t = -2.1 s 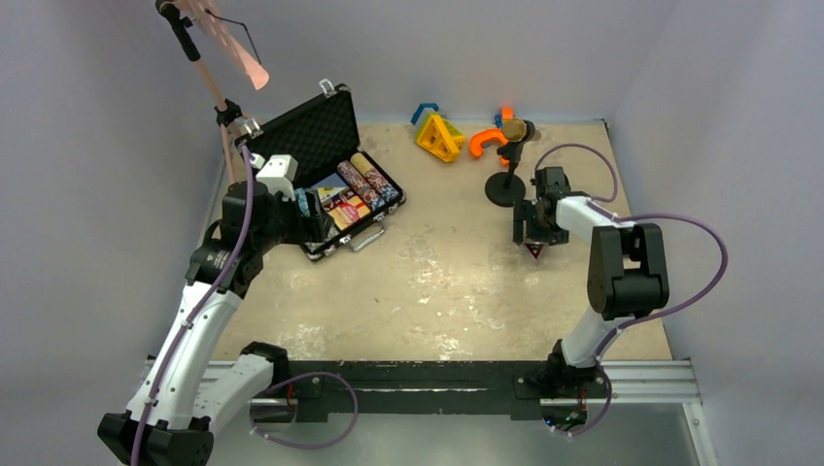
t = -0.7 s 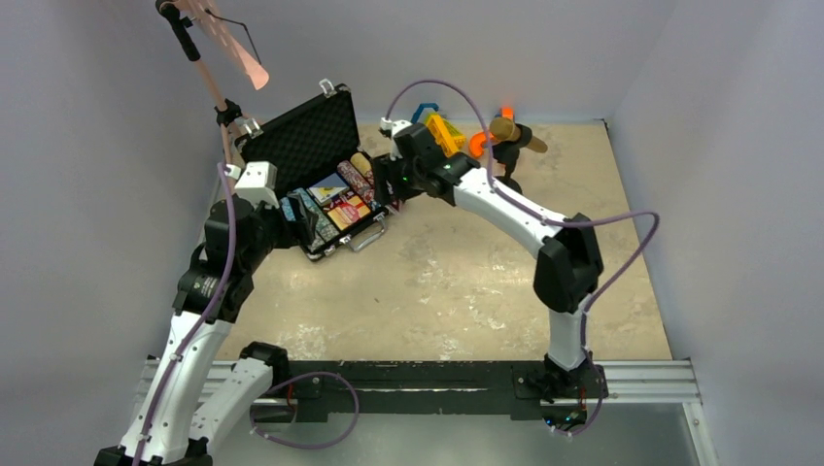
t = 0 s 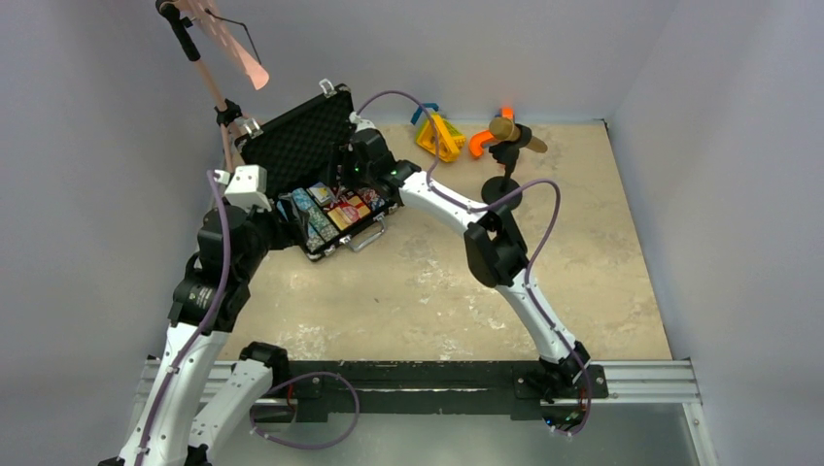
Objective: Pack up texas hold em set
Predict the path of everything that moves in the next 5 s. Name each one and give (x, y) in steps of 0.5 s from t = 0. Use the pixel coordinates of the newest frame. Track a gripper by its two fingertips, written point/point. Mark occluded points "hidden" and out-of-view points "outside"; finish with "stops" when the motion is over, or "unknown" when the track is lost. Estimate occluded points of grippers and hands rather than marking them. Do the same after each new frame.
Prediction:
robot's left gripper: (271, 212)/(307, 212) (269, 212)/(305, 211) (269, 212)/(305, 211) (269, 212)/(305, 211) (267, 210)/(303, 210) (241, 201)/(277, 195) (231, 155)/(265, 152) (240, 136)/(272, 138) (244, 135)/(274, 138) (247, 131)/(277, 135) (264, 148)/(295, 152)
robot's right gripper: (322, 178)/(345, 178) (318, 171)/(340, 176) (319, 169)/(341, 175) (315, 175)/(344, 181) (314, 176)/(344, 180) (319, 151)/(350, 146) (397, 163)/(428, 147) (423, 192)/(454, 177) (420, 195)/(449, 180) (417, 197)/(445, 182) (417, 202)/(445, 188)

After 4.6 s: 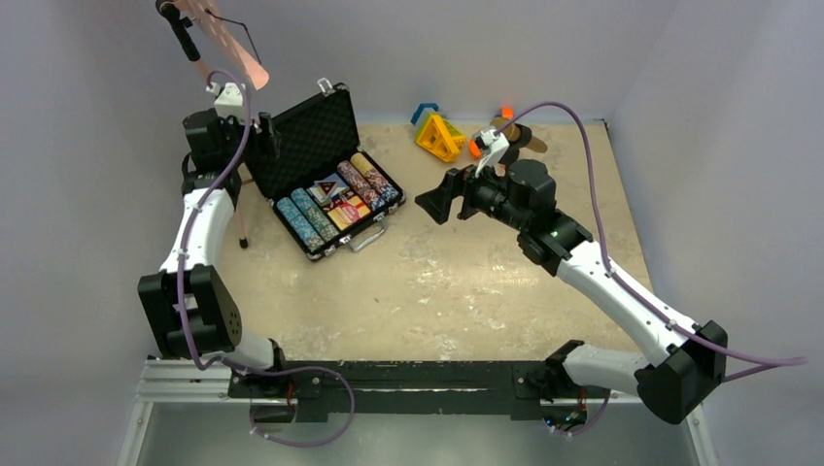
black poker chip case: (326, 174) (337, 188) (339, 202) stops
robot's left gripper: (249, 132)/(279, 136) (282, 167)/(311, 173) (316, 208)/(336, 220) (317, 198)/(331, 200) (328, 211)/(335, 210) (329, 206)/(336, 206) (328, 202)/(335, 201) (329, 202)/(336, 202) (330, 216)/(337, 216) stops
robot's right gripper: (417, 197)/(444, 183) (418, 202)/(446, 189) (421, 201)/(448, 188) (421, 201)/(437, 196) (399, 190)/(405, 188) (393, 202)/(398, 201) (399, 218)/(403, 217) (408, 222)/(413, 221) (410, 212)/(415, 211) stops

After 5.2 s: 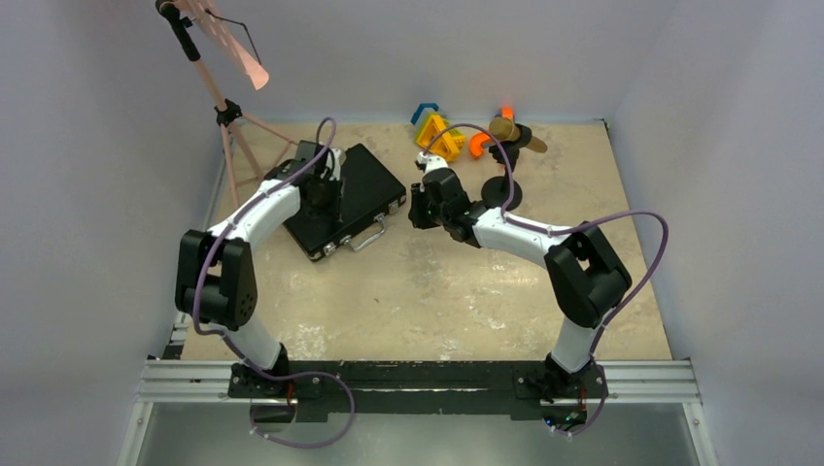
robot's left gripper: (333, 217)/(342, 218) (301, 202)/(329, 206) (282, 224)/(317, 227) (282, 225)/(317, 228) (282, 225)/(317, 228) (282, 225)/(317, 228) (282, 225)/(317, 228) (302, 234)/(324, 235) (319, 227)/(329, 228) (322, 224)/(333, 224) (286, 210)/(318, 211)
robot's right gripper: (410, 215)/(415, 214) (389, 217)/(398, 214) (343, 235)/(345, 234) (325, 240)/(326, 239) (329, 253)/(330, 252) (337, 260)/(338, 260) (337, 261)/(338, 260) (354, 250)/(354, 249) (388, 235)/(389, 235) (405, 229)/(406, 228) (464, 207)/(470, 206)

